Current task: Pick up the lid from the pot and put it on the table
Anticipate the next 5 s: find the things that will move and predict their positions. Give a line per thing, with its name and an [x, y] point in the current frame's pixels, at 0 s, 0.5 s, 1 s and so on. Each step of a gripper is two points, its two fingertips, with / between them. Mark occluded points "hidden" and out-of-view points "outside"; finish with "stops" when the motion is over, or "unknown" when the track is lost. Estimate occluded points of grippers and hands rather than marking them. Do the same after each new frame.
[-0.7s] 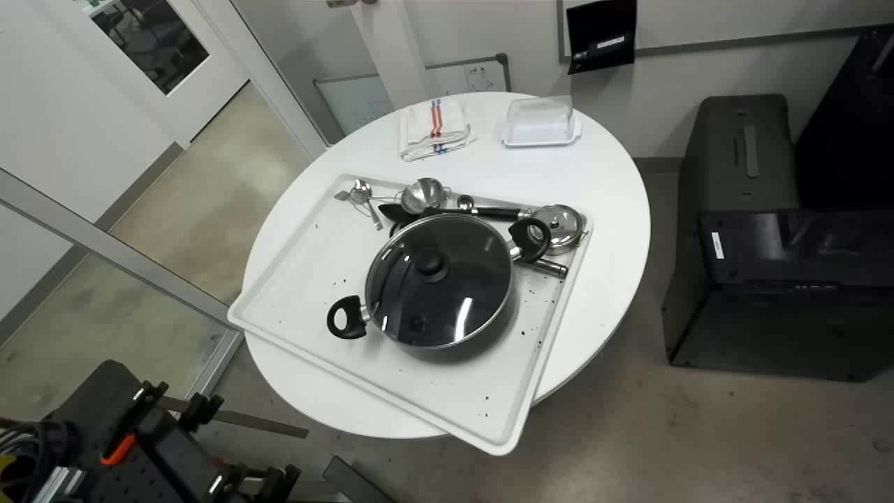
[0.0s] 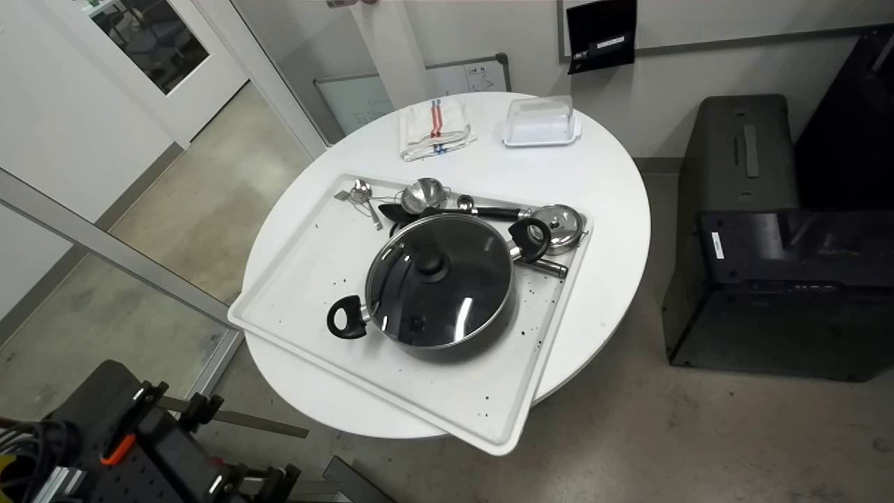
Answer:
gripper: outside outside outside [118, 154]/[94, 124] [233, 182]/[220, 140] [307, 203]/[304, 157] [368, 232]/[371, 183] [388, 258]/[391, 212] [409, 273]/[412, 228] [420, 284]/[424, 239] [426, 285]/[431, 241]

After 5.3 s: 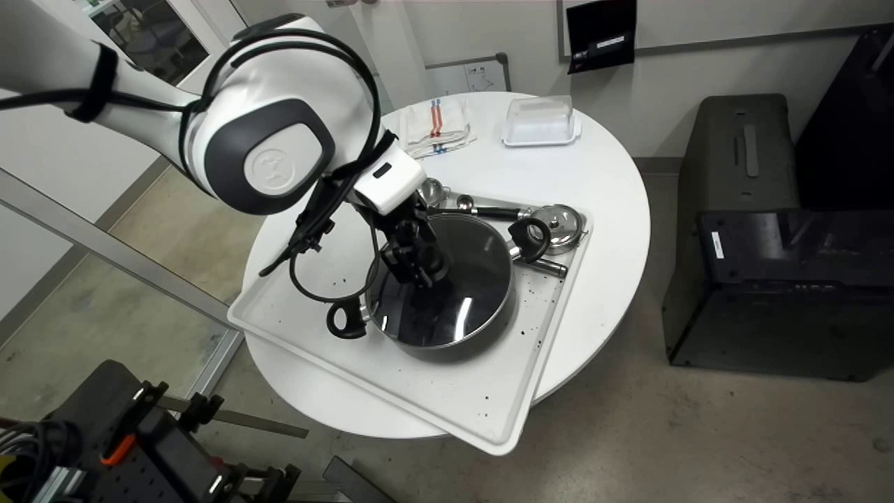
glass pot lid with black knob: [439, 281] [439, 281] [435, 277] [410, 263] [367, 249] [335, 250] [319, 262] [302, 274] [304, 282] [318, 284] [325, 286]
gripper: [428, 286]/[433, 244] [432, 278]/[435, 255] [431, 276]/[433, 254] [408, 258]/[409, 235] [363, 244]/[361, 222] [319, 229]/[313, 213] [287, 228]/[279, 217] [283, 256]/[273, 247] [298, 273]/[288, 265] [312, 276]/[301, 268] [321, 276]/[310, 269]

